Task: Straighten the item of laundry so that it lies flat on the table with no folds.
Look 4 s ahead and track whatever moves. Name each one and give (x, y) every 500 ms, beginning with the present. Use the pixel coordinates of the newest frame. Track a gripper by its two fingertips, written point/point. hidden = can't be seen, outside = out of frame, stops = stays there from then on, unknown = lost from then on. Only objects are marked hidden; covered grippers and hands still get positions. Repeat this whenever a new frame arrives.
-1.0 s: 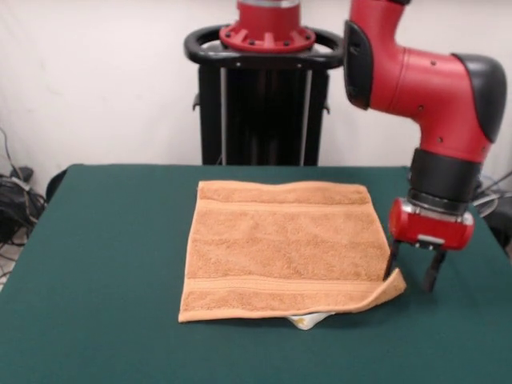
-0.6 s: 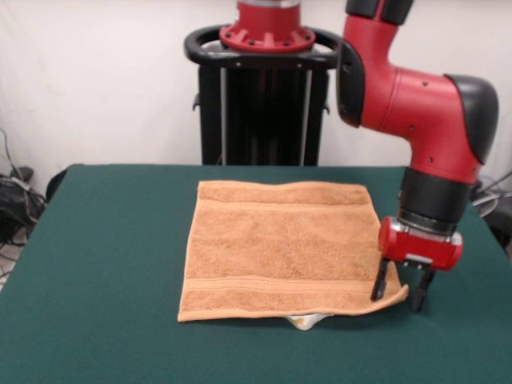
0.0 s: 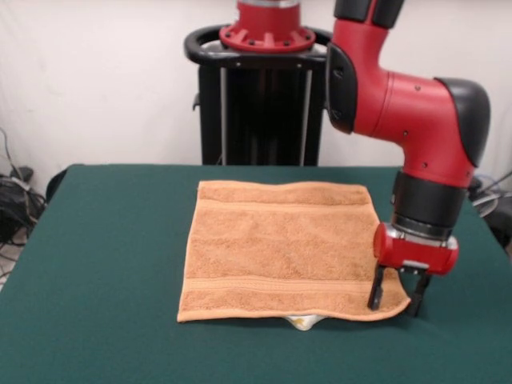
orange towel: (290, 254) (290, 254) (290, 254) (290, 254) (292, 256) (295, 259) (300, 264) stops
gripper: (407, 314)/(380, 310) (409, 316)/(382, 311) (411, 317)/(384, 311) (413, 318)/(385, 313) (418, 322)/(389, 317) (422, 326)/(393, 321) (449, 336)/(418, 330) outside/(484, 290) outside/(496, 250)

